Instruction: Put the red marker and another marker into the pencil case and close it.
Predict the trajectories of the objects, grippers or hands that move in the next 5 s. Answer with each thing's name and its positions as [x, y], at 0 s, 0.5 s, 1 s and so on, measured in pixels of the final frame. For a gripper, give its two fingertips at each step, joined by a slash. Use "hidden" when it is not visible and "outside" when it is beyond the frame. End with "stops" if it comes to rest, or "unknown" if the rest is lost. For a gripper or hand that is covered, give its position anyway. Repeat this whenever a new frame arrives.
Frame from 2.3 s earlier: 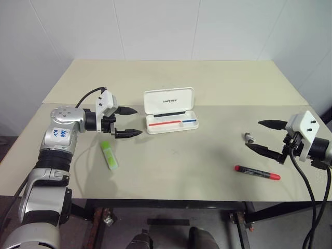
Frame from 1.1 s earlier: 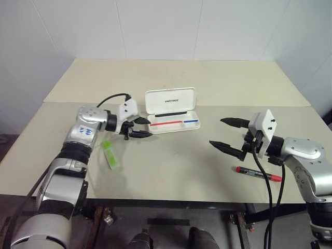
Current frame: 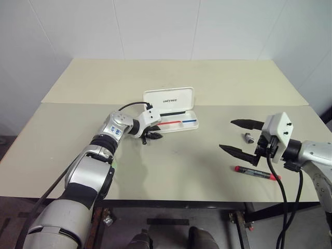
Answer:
white pencil case: [171, 110] [171, 108] [175, 109] [185, 128] [192, 137] [194, 138] [194, 139] [194, 139] [190, 139] stops
red and black marker: [258, 173] [258, 173] [258, 173] [258, 173] [258, 173] [258, 173] [258, 173] [258, 173] [258, 173] [254, 169] [226, 155]
left gripper: [161, 129]/[163, 136] [161, 128]/[163, 133] [162, 131]/[163, 135] [169, 150]/[170, 154] [176, 156]/[176, 165] [178, 155]/[175, 172] [172, 141]/[170, 165] [150, 123]/[148, 149] [153, 122]/[151, 148] [152, 124]/[151, 149] [149, 124]/[149, 150]
right gripper: [230, 122]/[219, 145] [233, 119]/[221, 142] [232, 119]/[221, 142] [235, 127]/[223, 149] [236, 127]/[224, 150] [235, 125]/[222, 148] [233, 127]/[222, 149] [256, 160]/[251, 183] [255, 165]/[253, 186] [250, 164]/[247, 174] [222, 151]/[220, 158]

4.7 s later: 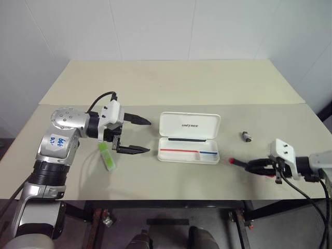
red and black marker: [252, 168] [209, 147] [192, 146] [190, 145] [190, 142] stops
green highlighter: [106, 157] [106, 157] [106, 157] [103, 158] [103, 158] [103, 158] hidden [106, 156] [106, 156] [107, 155] [119, 146]
left gripper: [151, 124]/[150, 150] [148, 125]/[147, 150] [146, 128]/[147, 153] [148, 127]/[149, 152] [148, 127]/[150, 152] [140, 131]/[146, 152] [119, 136]/[137, 143] [98, 147]/[118, 147] [94, 156]/[113, 155] [100, 157]/[115, 156] [113, 149]/[124, 150]
right gripper: [247, 163]/[245, 169] [205, 143]/[204, 150] [189, 142]/[188, 149] [186, 140]/[185, 147] [181, 135]/[181, 153] [209, 138]/[206, 163] [245, 131]/[238, 153] [238, 131]/[231, 152] [232, 129]/[225, 151] [229, 127]/[222, 150] [229, 126]/[222, 149]

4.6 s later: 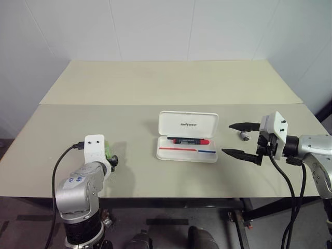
red and black marker: [190, 142] [190, 142] [190, 142] [190, 142] [190, 142] [190, 142] [192, 143] [195, 146] [197, 149] [196, 148] [195, 147]
green highlighter: [108, 155] [122, 144] [136, 134] [152, 142] [163, 147] [174, 152] [179, 154] stops
left gripper: [103, 157]/[115, 156] [116, 147]/[126, 149] [129, 137]/[138, 142] [145, 140]/[150, 149] [156, 144]/[159, 153] [167, 147]/[168, 157] [173, 147]/[172, 159] [176, 144]/[174, 161] [178, 141]/[177, 163] [178, 134]/[175, 158] [159, 111]/[157, 137]
right gripper: [228, 127]/[222, 149] [229, 126]/[222, 149] [230, 125]/[223, 148] [237, 127]/[229, 149] [242, 130]/[232, 151] [247, 133]/[236, 154] [248, 133]/[236, 154] [247, 131]/[235, 152] [247, 130]/[234, 150] [253, 131]/[236, 145] [265, 136]/[243, 137]

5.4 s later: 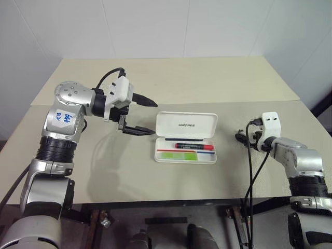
small gray sharpener: [243, 134] [241, 134] [250, 126] [204, 147] [201, 153] [203, 156] [203, 156] [205, 157] stops
left gripper: [158, 106]/[156, 133] [157, 105]/[157, 132] [159, 106]/[158, 132] [158, 121]/[156, 146] [160, 128]/[157, 154] [161, 128]/[158, 153] [151, 125]/[149, 150] [146, 124]/[145, 141] [144, 131]/[144, 134] [142, 117]/[142, 119] [162, 113]/[162, 116]
right gripper: [256, 133]/[236, 135] [247, 131]/[237, 133] [247, 122]/[244, 126] [201, 144]/[200, 149] [197, 150]/[196, 156] [196, 145]/[194, 161] [220, 132]/[217, 155] [233, 131]/[229, 157] [237, 130]/[232, 157] [238, 127]/[231, 153] [232, 119]/[223, 142]

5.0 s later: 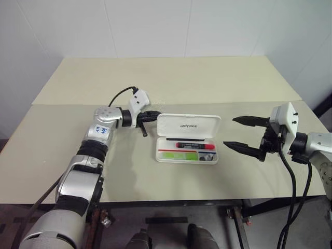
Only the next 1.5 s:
white pencil case: [188, 139] [188, 149] stops
left gripper: [162, 113]/[162, 116] [174, 131]/[174, 134] [176, 145]/[176, 148] [178, 151]/[178, 154]

